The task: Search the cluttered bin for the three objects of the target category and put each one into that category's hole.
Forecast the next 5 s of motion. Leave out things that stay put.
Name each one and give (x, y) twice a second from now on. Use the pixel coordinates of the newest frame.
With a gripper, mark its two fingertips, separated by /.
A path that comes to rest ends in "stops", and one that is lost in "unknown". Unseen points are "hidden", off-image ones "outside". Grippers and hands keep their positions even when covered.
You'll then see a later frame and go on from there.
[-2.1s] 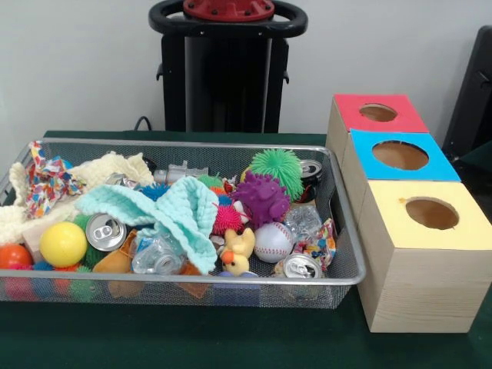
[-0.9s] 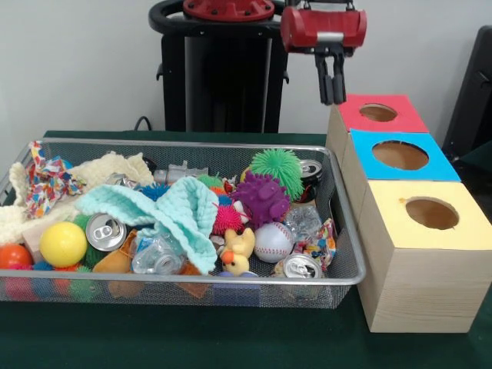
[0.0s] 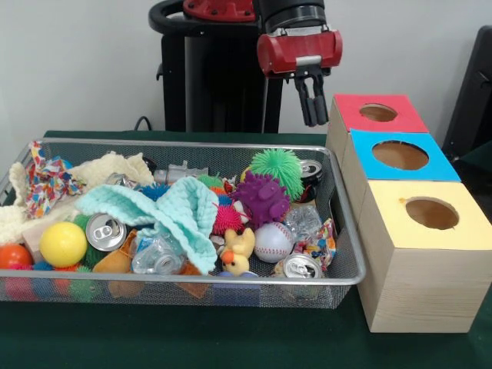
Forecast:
gripper: (305, 119)/(305, 119) (304, 117)/(275, 122) (315, 151)/(286, 156) (321, 180)/(293, 184) (281, 190)/(251, 194) (265, 204)/(235, 205) (298, 209)/(269, 209) (295, 208)/(265, 207) (292, 225)/(261, 222) (326, 238)/(294, 233) (355, 237)/(322, 232)

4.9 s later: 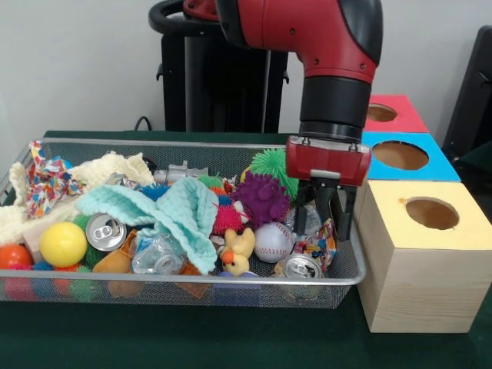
crushed silver-topped can: (300, 276) (300, 276) (300, 276) (301, 277) (314, 278) (312, 277) stops
gripper: (332, 238)/(299, 233) (352, 238)/(320, 233) (311, 256)/(280, 249) (291, 265)/(262, 256) (313, 265)/(284, 257) (313, 267)/(284, 258) (310, 267)/(281, 258) (311, 256)/(283, 248) (317, 236)/(288, 228) (318, 235)/(289, 227) (325, 240)/(297, 233)

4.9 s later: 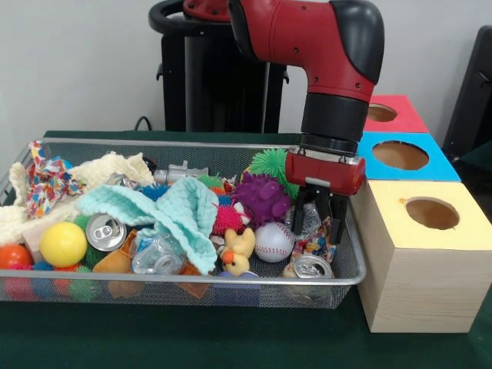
crushed silver-topped can: (309, 277) (309, 277) (309, 277) (309, 277) (309, 277) (309, 277) (309, 277) (309, 277) (308, 277) (299, 277) (292, 277)
gripper: (324, 240)/(296, 232) (323, 242)/(296, 235) (322, 246)/(296, 238) (323, 250)/(296, 242) (307, 248)/(307, 248) (306, 249)/(306, 249) (320, 253)/(293, 245) (320, 253)/(293, 245) (321, 259)/(295, 251) (304, 259)/(303, 258) (297, 258)/(297, 258)

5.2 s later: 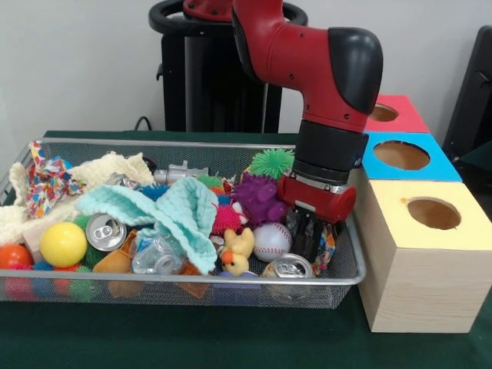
colorful crumpled paper: (318, 248) (317, 247) (315, 245) (313, 245) (316, 245) (322, 237) (330, 207) (367, 181) (436, 165) (490, 161) (486, 163)
gripper: (299, 257)/(297, 256) (316, 257)/(292, 246) (317, 252)/(295, 241) (313, 257)/(300, 250) (306, 255)/(306, 255) (313, 248)/(313, 248) (320, 223)/(320, 223) (350, 196)/(350, 196) (447, 178)/(447, 178) outside outside

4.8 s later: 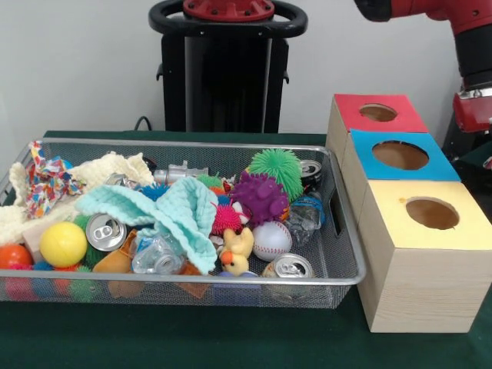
colorful crumpled paper: (490, 163) (480, 163) (470, 161) (451, 172) (443, 179) (437, 187) (440, 190) (444, 192) (444, 193) (444, 194) (441, 196)
gripper: outside (482, 178)/(482, 178) (466, 174)/(466, 174) (442, 184)/(442, 184) (428, 195)/(428, 195) (420, 203)/(420, 203) (419, 211)/(412, 210) (444, 215)/(409, 212) (443, 217)/(409, 214) (413, 218)/(413, 218) (409, 220)/(409, 220)

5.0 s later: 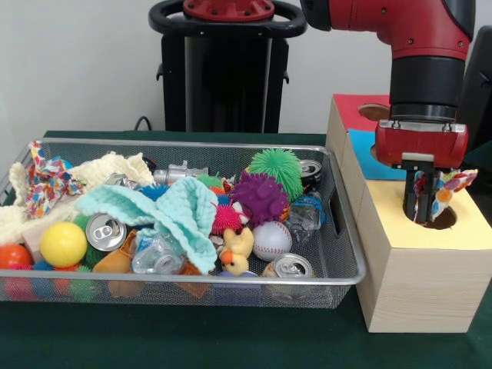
colorful crumpled paper: (441, 196) (444, 207) (441, 221) (444, 223) (447, 224) (448, 224) (446, 223) (442, 221) (441, 221) (441, 220) (447, 220)
gripper: (409, 220)/(409, 220) (410, 226)/(410, 226) (407, 259)/(407, 259) (416, 261)/(407, 260) (424, 263)/(404, 259) (424, 263)/(405, 259) (422, 261)/(403, 258) (412, 258)/(404, 256) (404, 255)/(404, 255) (414, 255)/(402, 253) (426, 256)/(400, 251)

